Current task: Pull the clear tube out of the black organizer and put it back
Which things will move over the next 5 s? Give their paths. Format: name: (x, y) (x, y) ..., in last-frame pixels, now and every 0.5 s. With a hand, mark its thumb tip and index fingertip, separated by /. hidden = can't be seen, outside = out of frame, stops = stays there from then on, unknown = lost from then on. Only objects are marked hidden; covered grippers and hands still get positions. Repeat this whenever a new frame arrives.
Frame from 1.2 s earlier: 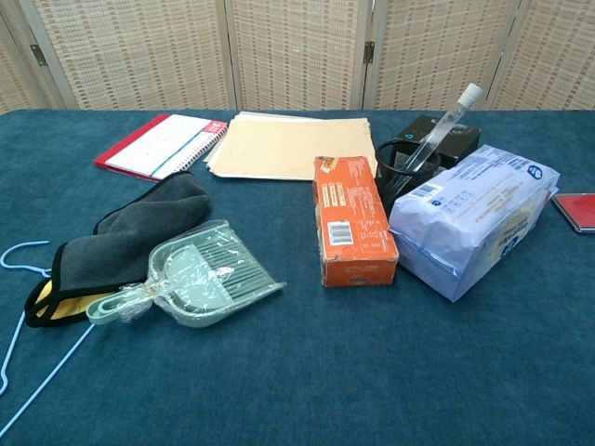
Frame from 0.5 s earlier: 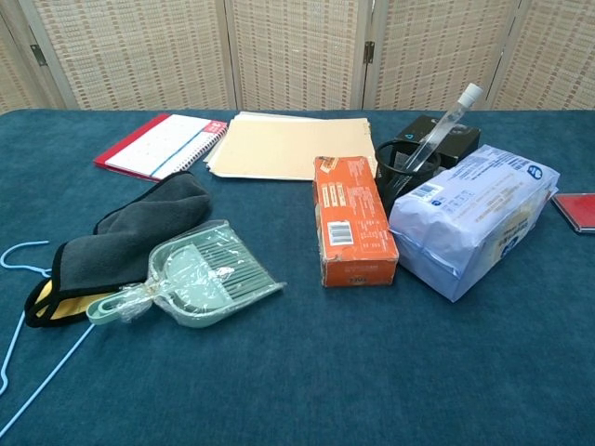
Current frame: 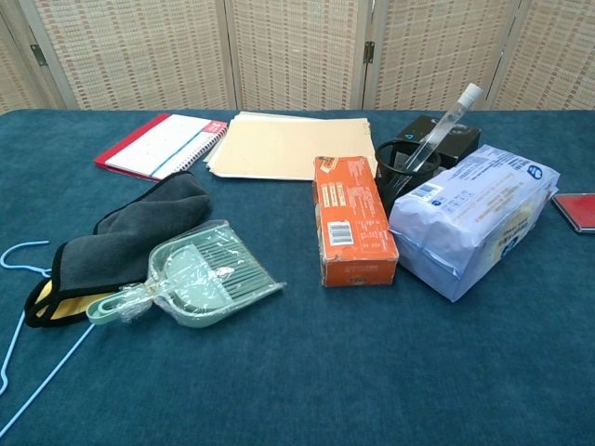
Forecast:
clear tube with white cap: (428, 148) (428, 148) (428, 148) (428, 148) (428, 148) (431, 149) (434, 139) (432, 108) (443, 69) (480, 47) (495, 54)
robot hand: outside (542, 135)/(525, 97) (487, 133)/(475, 104) (455, 137)/(446, 116) (448, 133)/(442, 120) (446, 129)/(442, 120) (444, 120)/(439, 110) (443, 86)/(437, 73) (460, 40)/(453, 26) (500, 13)/(493, 0) (518, 18)/(508, 2)

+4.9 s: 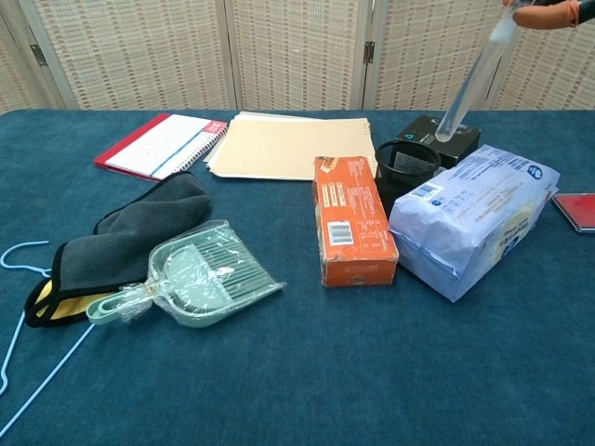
clear tube with white cap: (491, 53) (512, 56) (502, 37) (517, 46) (505, 41) (523, 50) (486, 39) (456, 61) (429, 106) (420, 137) (412, 143)
robot hand: (515, 17)/(505, 1) (531, 24)/(522, 7) (533, 2)/(526, 0) (539, 16)/(531, 1) (534, 5)/(526, 1) (542, 20)/(534, 3) (516, 4)/(509, 0) (479, 30)/(473, 24) (438, 79)/(432, 66) (437, 114)/(429, 87) (482, 110)/(470, 25)

